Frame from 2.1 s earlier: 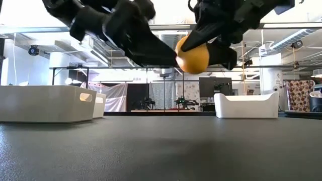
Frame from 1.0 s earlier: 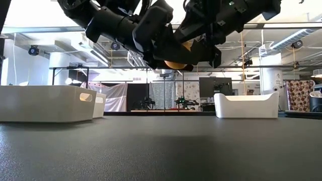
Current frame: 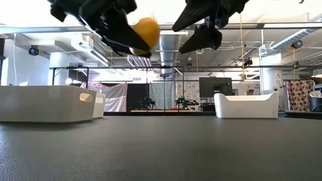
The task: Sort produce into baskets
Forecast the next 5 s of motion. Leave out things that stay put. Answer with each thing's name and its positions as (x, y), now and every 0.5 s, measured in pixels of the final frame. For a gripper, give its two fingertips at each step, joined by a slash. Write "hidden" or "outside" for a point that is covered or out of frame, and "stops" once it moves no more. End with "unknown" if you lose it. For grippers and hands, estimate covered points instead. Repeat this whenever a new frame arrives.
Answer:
yellow lemon: (145, 36) (109, 54) (72, 73) (73, 86) (74, 87) (68, 89) hidden hidden hidden hidden hidden
left gripper: (150, 49)/(150, 55) (109, 68)/(111, 68) (67, 86)/(71, 81) (64, 96)/(71, 93) (61, 97)/(70, 94) (53, 88)/(57, 84) (85, 52)/(83, 44) (100, 31)/(103, 27) (110, 22)/(115, 21) outside outside
right gripper: (173, 30)/(180, 52) (175, 37)/(182, 55) (178, 44)/(185, 59) (178, 44)/(185, 59) (179, 46)/(186, 61) (193, 41)/(195, 59) (260, 46)/(263, 47) outside outside outside outside

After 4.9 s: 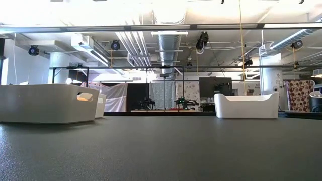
yellow lemon: hidden hidden (169, 71) (157, 90) (142, 111) (138, 113) (141, 113) stops
left gripper: outside outside (91, 44)/(87, 48) (94, 44)/(91, 51) (102, 43)/(99, 53) (120, 44)/(116, 51) outside outside outside (129, 22)/(125, 29) (85, 26)/(81, 31)
right gripper: outside outside (171, 79)/(175, 71) (160, 91)/(165, 86) (176, 99)/(181, 96) (292, 78)/(295, 74) outside outside outside outside outside

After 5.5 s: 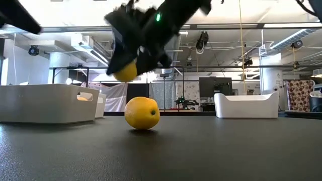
yellow lemon: (142, 113) (142, 113) (142, 114) (142, 114) (142, 114) (143, 114) (143, 114) (143, 114) (143, 114) (146, 114) (158, 113)
yellow lemon: (125, 69) (125, 86) (124, 103) (124, 113) (124, 113) (123, 113) (97, 67) hidden hidden hidden hidden
grey basket with handle slots: (48, 104) (48, 104) (48, 104) (48, 104) (48, 104) (48, 104) (48, 104) (51, 104) (54, 104) stops
left gripper: (41, 29)/(38, 34) (67, 53)/(68, 53) (94, 78)/(98, 73) (114, 99)/(122, 91) (123, 115)/(134, 108) (129, 126)/(130, 116) (100, 77)/(104, 69) (99, 77)/(100, 70) (107, 73)/(105, 67) (139, 63)/(137, 57) (140, 85)/(142, 79)
right gripper: (108, 74)/(135, 75) (130, 64)/(151, 68) (151, 53)/(166, 61) (184, 41)/(193, 49) (221, 32)/(229, 35) (215, 24)/(222, 30) (212, 26)/(217, 35) (212, 31)/(216, 41) (212, 35)/(215, 46) stops

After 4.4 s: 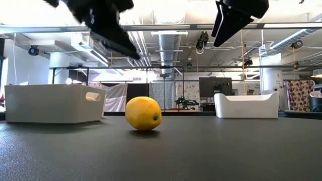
yellow lemon: (143, 114) (155, 113) (167, 113) (176, 113) (176, 113) (175, 114) (177, 114) (179, 114) (175, 110) (144, 91) (114, 71)
left gripper: (139, 59)/(136, 52) (140, 81)/(141, 75) (140, 103)/(146, 98) (143, 117)/(152, 113) (151, 108)/(160, 104) (151, 122)/(160, 114) (157, 116)/(171, 108) (163, 111)/(183, 102) (163, 104)/(185, 94) (137, 90)/(153, 80) (110, 76)/(120, 66)
right gripper: (212, 36)/(215, 47) (212, 37)/(216, 47) (213, 38)/(216, 47) (214, 39)/(217, 48) (214, 42)/(217, 52) (215, 49)/(217, 61) (220, 48)/(224, 58) (226, 47)/(232, 55) (232, 45)/(239, 52) (238, 43)/(246, 48) (245, 41)/(254, 44)

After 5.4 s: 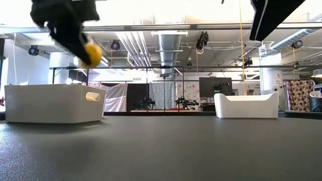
yellow lemon: (90, 56) (86, 67) (83, 79) (80, 90) stops
left gripper: (90, 65)/(95, 54) (96, 51)/(96, 40) (102, 38)/(98, 25) (108, 24)/(100, 10) (99, 28)/(99, 20) (87, 17)/(73, 0) (81, 16)/(62, 0) (81, 25)/(62, 3) (84, 32)/(66, 8) (83, 50)/(65, 29) (85, 47)/(68, 26)
right gripper: (251, 39)/(260, 41) outside outside outside outside outside (265, 9)/(267, 24) (260, 23)/(263, 37) (258, 37)/(262, 45) (258, 38)/(262, 47) (258, 39)/(262, 48)

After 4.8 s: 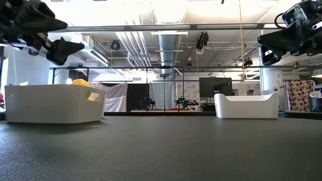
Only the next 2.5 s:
left gripper: (85, 46)/(68, 25) (85, 48)/(69, 28) (86, 51)/(70, 31) (87, 54)/(70, 35) (87, 57)/(71, 39) (87, 58)/(71, 41)

